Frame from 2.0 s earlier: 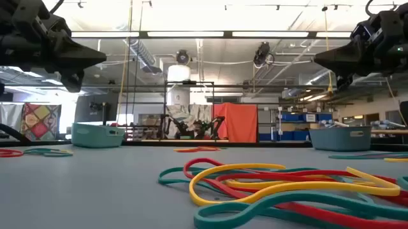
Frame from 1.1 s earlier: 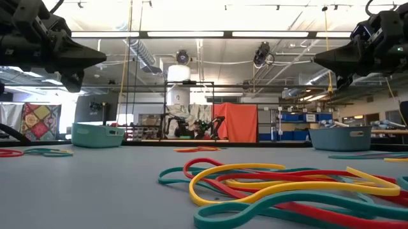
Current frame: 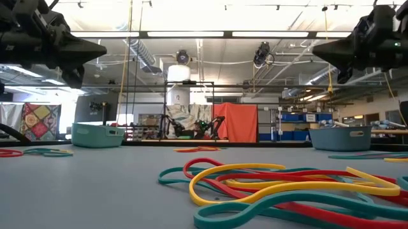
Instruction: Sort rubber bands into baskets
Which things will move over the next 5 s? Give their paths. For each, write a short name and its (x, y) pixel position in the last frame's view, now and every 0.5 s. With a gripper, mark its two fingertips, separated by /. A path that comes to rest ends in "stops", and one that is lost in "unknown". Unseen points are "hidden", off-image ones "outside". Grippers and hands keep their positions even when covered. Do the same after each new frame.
yellow rubber band: (196, 148) (196, 148) (196, 148) (196, 148) (196, 148) (196, 148) (197, 148) (198, 148) (179, 136) (130, 110) (102, 113)
robot's left gripper: (106, 52)/(106, 51) (111, 62)/(111, 61) (138, 85)/(141, 80) (178, 113)/(182, 111) (178, 144)/(183, 146) (180, 150)/(185, 151) (182, 147)/(187, 147) (180, 156)/(181, 156) (165, 123)/(165, 123) (125, 84)/(125, 84) (104, 96)/(104, 96)
robot's right gripper: (313, 50)/(312, 52) (304, 78)/(304, 81) (281, 62)/(281, 64) (278, 70)/(278, 72) (278, 72)/(279, 74) (278, 73)/(279, 75) (278, 73)/(279, 75) (279, 75)/(279, 76) (281, 79)/(281, 80) stops

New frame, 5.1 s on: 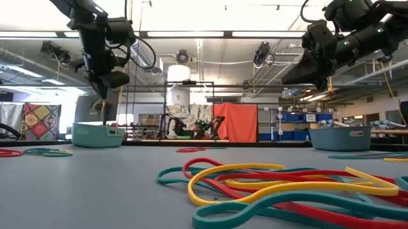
robot's left gripper: (104, 100)/(104, 100) (94, 103)/(100, 107) (95, 106)/(98, 107) (109, 104)/(109, 100) (161, 52)/(161, 41) (171, 24)/(173, 7) (172, 24)/(174, 7) (172, 26)/(174, 9) (172, 27)/(174, 10) (170, 34)/(173, 18) (169, 41)/(172, 25)
robot's right gripper: (281, 80)/(282, 82) (288, 89)/(288, 91) (289, 97)/(289, 100) (312, 130)/(312, 132) (345, 107)/(345, 108) (394, 115)/(398, 114) (401, 139)/(403, 138) outside/(407, 145) outside outside (371, 123)/(371, 123)

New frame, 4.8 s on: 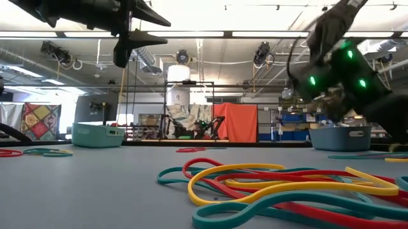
yellow rubber band: (398, 149) (339, 114) (256, 64) (203, 43) (204, 37) (208, 32) (183, 73) (125, 105) (105, 120) (104, 125) hidden
red rubber band: (384, 155) (366, 145) (366, 153) stops
robot's left gripper: (169, 41)/(172, 26) (173, 42)/(176, 26) (198, 28)/(200, 11) (208, 26)/(212, 7) (216, 30)/(218, 13) (216, 28)/(216, 27) (182, 55)/(182, 55) (130, 93)/(130, 93) (108, 110)/(108, 110) (98, 118)/(108, 118) (95, 110)/(109, 110)
robot's right gripper: (406, 144)/(406, 144) (312, 78)/(313, 78) (254, 34)/(254, 34) (227, 13)/(227, 13) (214, 1)/(214, 1) outside (230, 14)/(237, 25) (237, 18)/(245, 30) (239, 14)/(246, 27) (250, 21)/(257, 33) (265, 41)/(270, 49)

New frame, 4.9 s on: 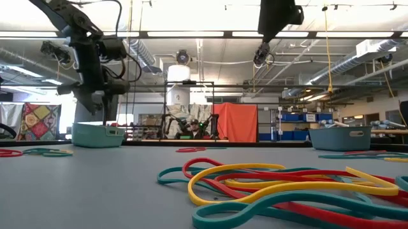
yellow rubber band: (398, 160) (398, 160) (398, 160) (399, 160) (372, 140) (327, 108) (281, 75) (261, 54) (257, 47) (251, 44) (220, 55)
teal rubber band: (362, 156) (362, 156) (362, 156) (362, 156) (350, 156) (330, 158) (310, 159) (302, 159) stops
robot's left gripper: (95, 113)/(109, 113) (116, 108)/(128, 105) (163, 80)/(170, 69) (166, 77)/(173, 66) (167, 75)/(173, 64) (171, 70)/(176, 55) (198, 30)/(196, 10) (227, 18)/outside (234, 23)/(231, 2) (254, 14)/(253, 1) (247, 24)/(247, 24)
robot's right gripper: (262, 34)/(267, 43) (297, 92)/(301, 95) (388, 143)/(386, 142) (398, 165)/(398, 161) (403, 172)/(402, 169) (364, 137)/(364, 137) (293, 49)/(293, 49) (259, 11)/(259, 11) (243, 0)/(243, 1) outside outside/(237, 1)

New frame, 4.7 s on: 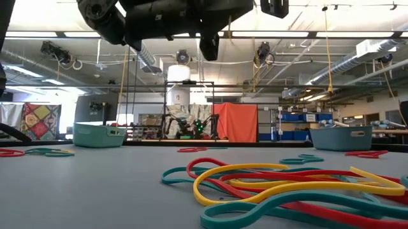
yellow rubber band: (247, 43) (202, 63) (156, 84) (111, 104) hidden hidden hidden hidden hidden hidden hidden
robot's left gripper: (253, 6)/(253, 4) (230, 34)/(230, 34) (175, 63)/(175, 63) (122, 83)/(122, 83) (101, 101)/(101, 101) (96, 114)/(103, 115) (114, 73)/(121, 69) (95, 65)/(96, 59) (85, 100)/(81, 96) (91, 133)/(89, 131) (69, 152)/(70, 153)
robot's right gripper: outside outside/(239, 2) outside/(245, 14) (241, 10)/(247, 24) (240, 10)/(247, 24) (239, 18)/(246, 31) (182, 69)/(191, 83) (168, 81)/(177, 93) (220, 86)/(226, 92) (239, 88)/(244, 92) (254, 100)/(258, 101)

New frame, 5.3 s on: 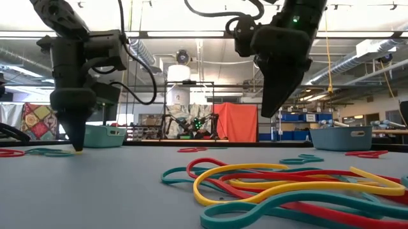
yellow rubber band: (68, 152) (70, 152) (71, 152) (69, 151) (80, 141) (92, 131) (129, 111) (118, 108) (102, 116) hidden hidden
teal rubber band: (48, 153) (48, 153) (48, 153) (48, 153) (54, 152) (61, 151) (108, 146) (112, 149) stops
robot's left gripper: (80, 151)/(81, 152) (80, 151)/(77, 152) (90, 146)/(83, 148) (86, 151)/(78, 154) (77, 159)/(77, 159) (108, 121)/(108, 121) (139, 84)/(139, 84) (118, 87)/(118, 87) (105, 100)/(105, 100) (96, 108)/(100, 110) (134, 96)/(138, 93)

